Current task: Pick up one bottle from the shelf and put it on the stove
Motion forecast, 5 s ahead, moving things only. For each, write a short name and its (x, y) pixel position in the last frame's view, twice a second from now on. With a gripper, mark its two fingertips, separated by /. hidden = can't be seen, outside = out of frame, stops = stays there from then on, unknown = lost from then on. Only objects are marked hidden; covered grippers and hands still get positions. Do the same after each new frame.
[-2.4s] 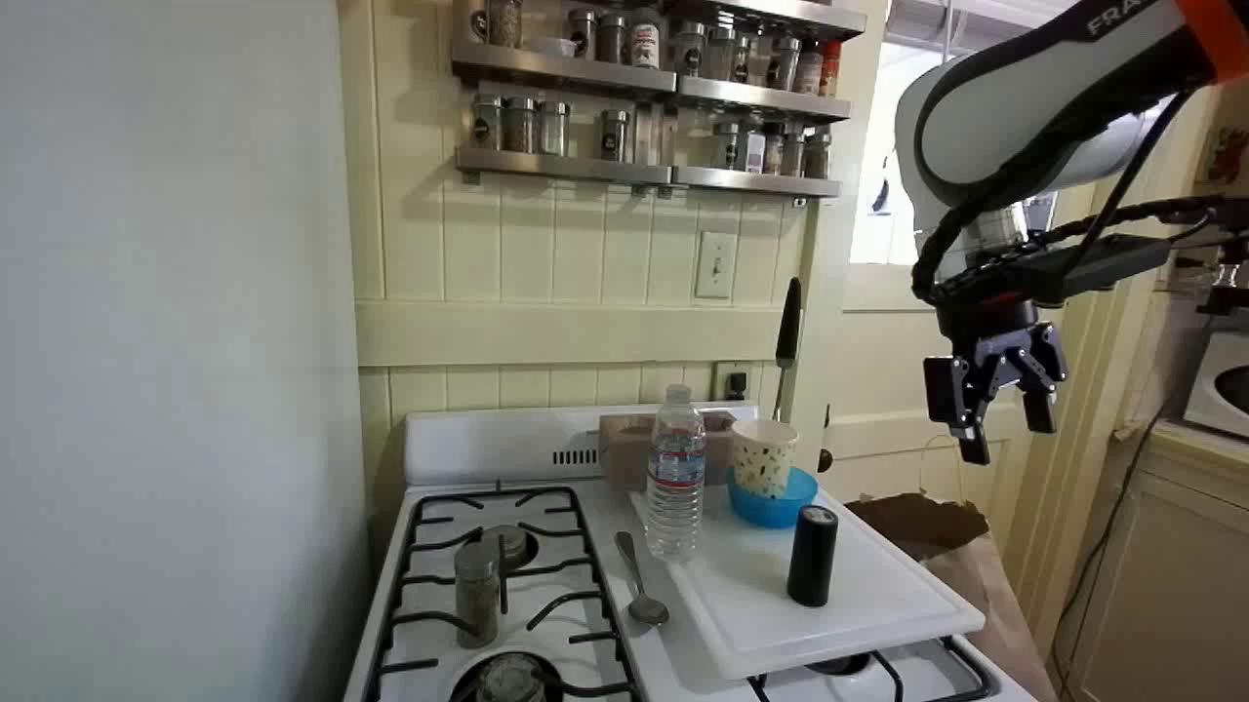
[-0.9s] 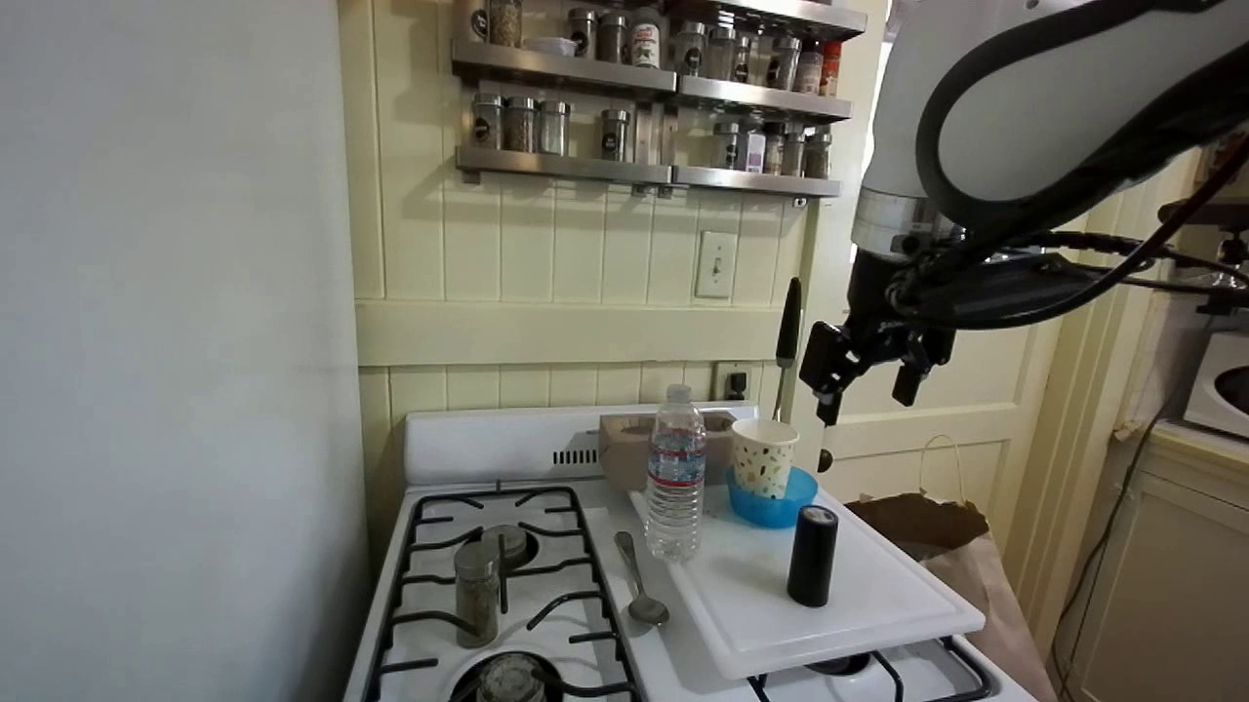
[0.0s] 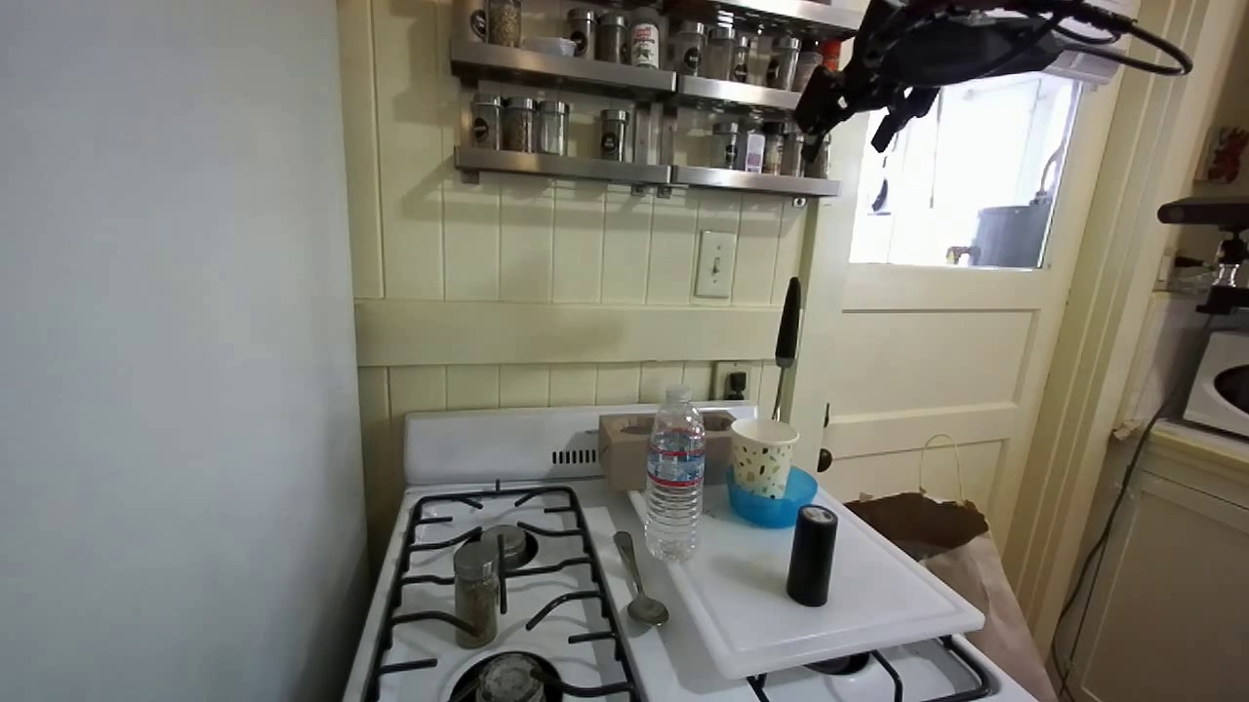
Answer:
gripper: (874, 149)/(809, 160) (862, 148)/(798, 158) (774, 73)/(715, 74) (760, 88)/(703, 88) (757, 86)/(700, 86) (720, 128)/(668, 125) (721, 127)/(670, 127) (720, 126)/(670, 129) (690, 149)/(643, 157) (676, 154)/(631, 162) (655, 147)/(609, 156)

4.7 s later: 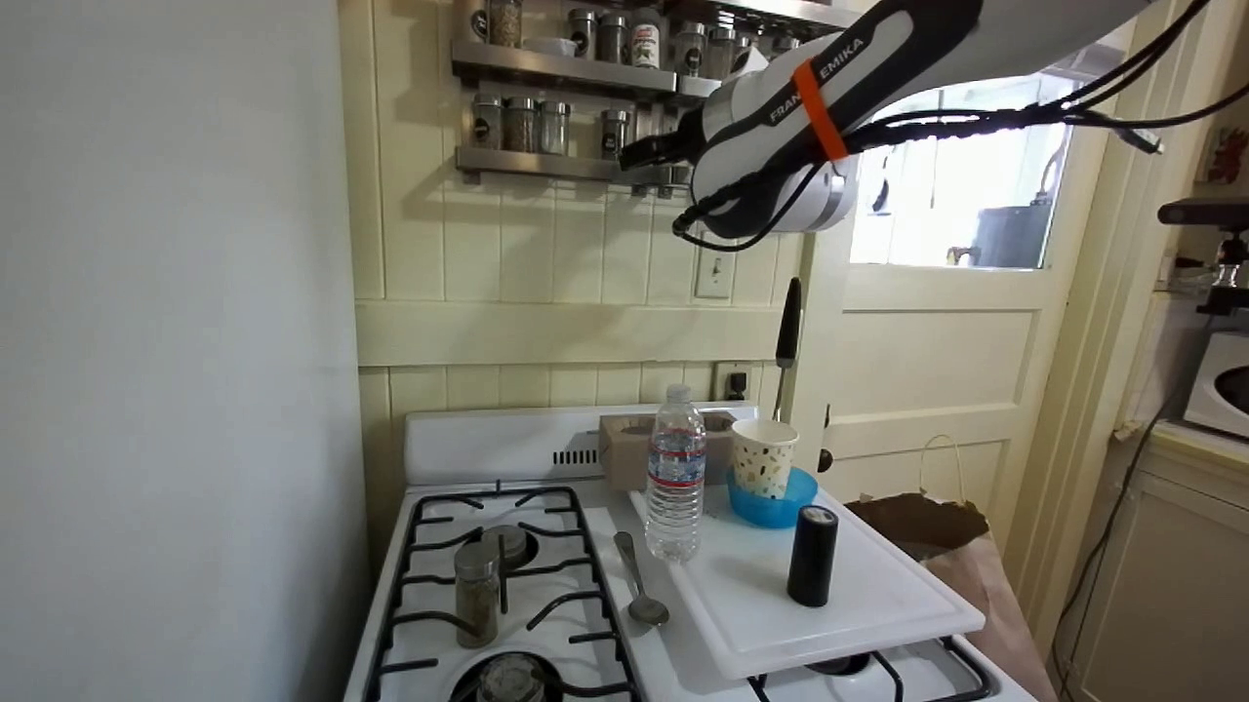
gripper: (667, 156)/(621, 165) (656, 143)/(609, 151) (651, 145)/(604, 151) (646, 142)/(599, 145) (621, 151)/(586, 154) (611, 150)/(586, 151) (613, 142)/(588, 145) (633, 142)/(609, 149) (640, 137)/(617, 152) (629, 130)/(608, 149) (638, 120)/(618, 142)

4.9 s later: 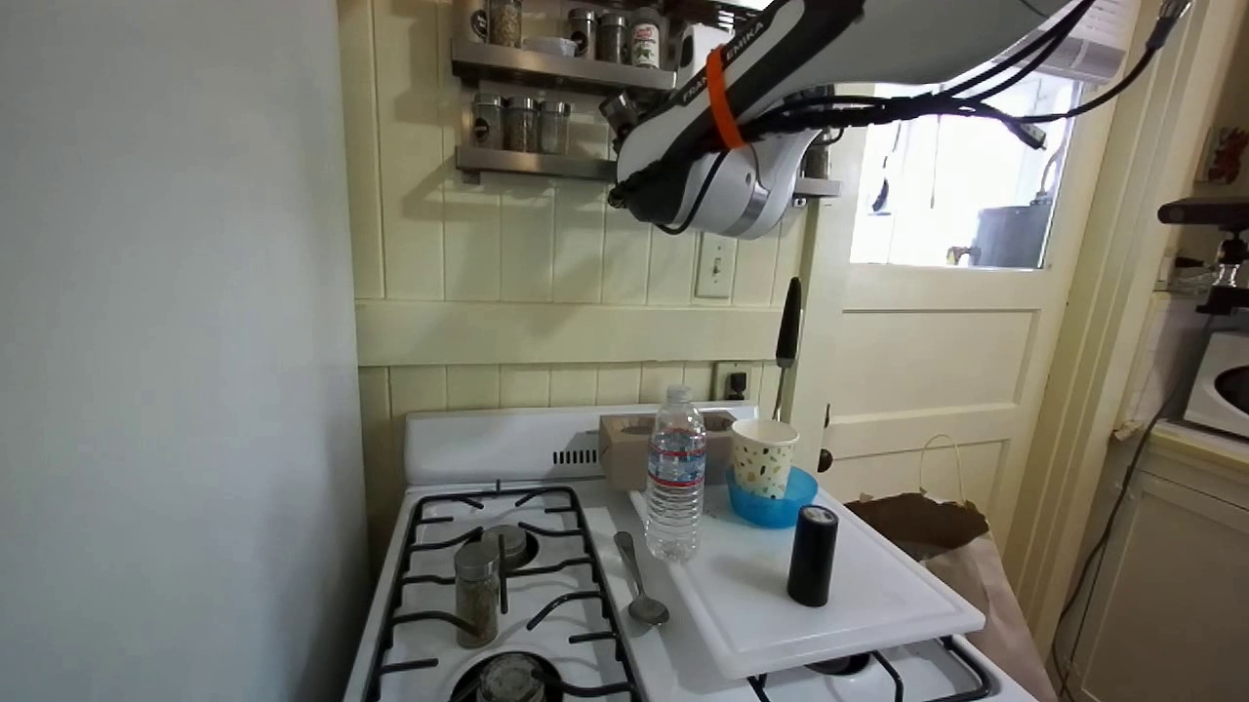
gripper: (636, 123)/(616, 144) (643, 122)/(624, 145) (653, 121)/(633, 145) (652, 114)/(633, 140) (652, 89)/(635, 123) (654, 71)/(625, 99) (687, 99)/(651, 111) (674, 191)/(638, 188) (669, 254)/(633, 243) (667, 266)/(632, 257) (720, 276)/(686, 269)

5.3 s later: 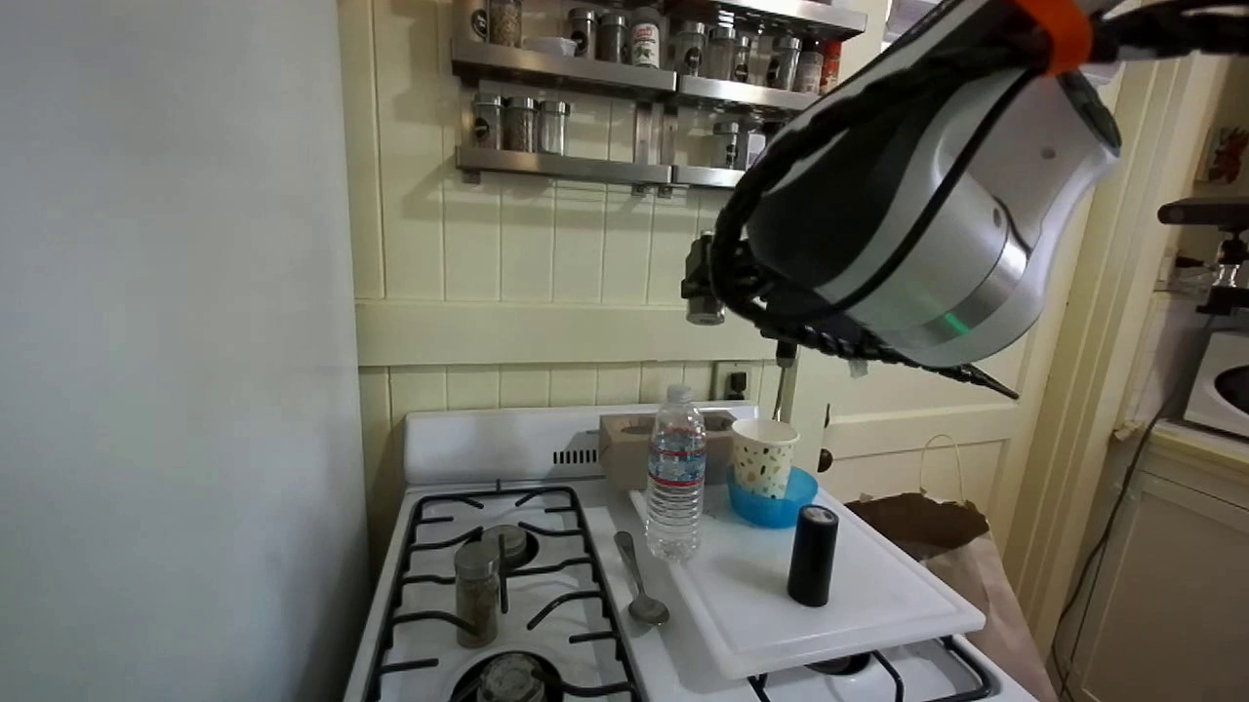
glass spice jar with metal lid: (706, 281) (753, 340) (800, 400) (785, 351) (800, 271) (788, 322) (784, 343) (783, 350) (786, 371) (788, 395) (788, 437)
gripper: (716, 298)/(683, 290) (769, 362)/(739, 360) (811, 410)/(784, 417) (796, 363)/(774, 375) (810, 282)/(789, 298) (802, 323)/(782, 335) (795, 361)/(776, 370) (794, 361)/(776, 370) (798, 369)/(779, 379) (801, 404)/(782, 415) (802, 442)/(783, 454)

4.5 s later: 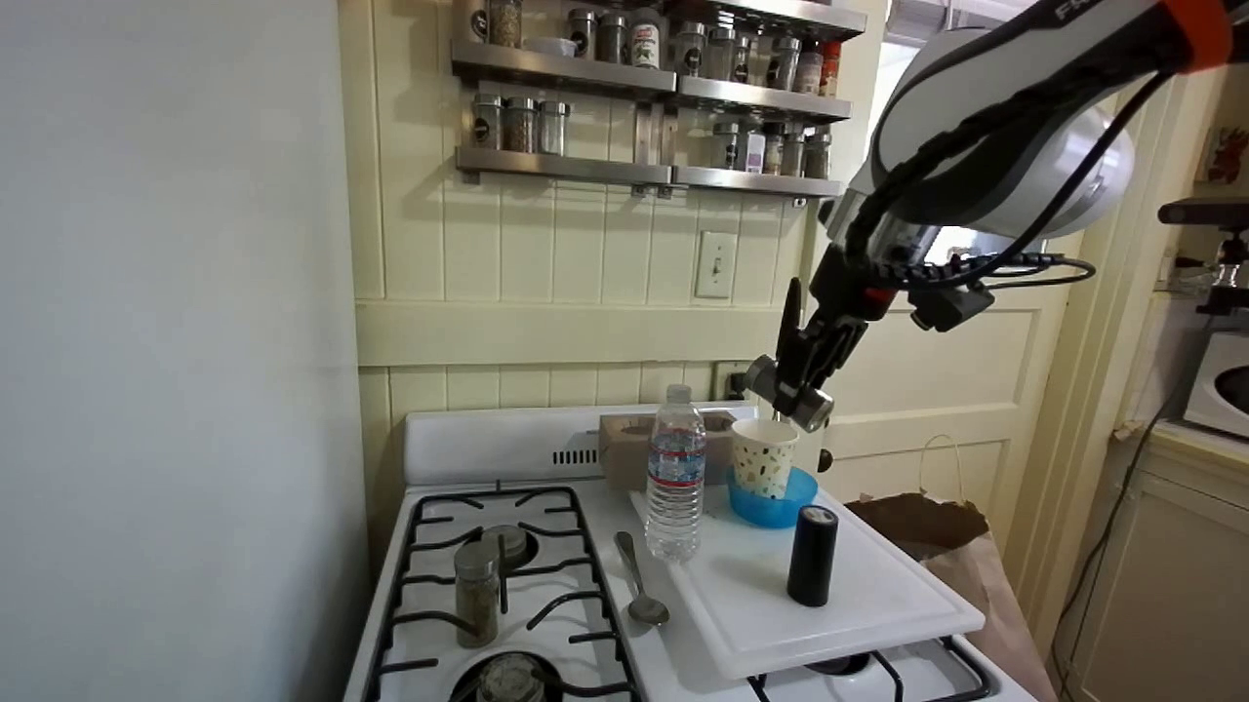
glass spice jar with metal lid: (788, 392) (788, 434) (778, 449) (767, 462) (756, 475) (751, 486) (749, 497) (743, 517) (744, 531) stops
gripper: (801, 401)/(782, 412) (802, 440)/(783, 452) (797, 463)/(776, 475) (781, 467)/(761, 480) (765, 477)/(747, 492) (758, 485)/(739, 501) (758, 497)/(736, 511) (757, 517)/(733, 531) (755, 533)/(730, 547) (763, 531)/(726, 551) (767, 510)/(719, 535)

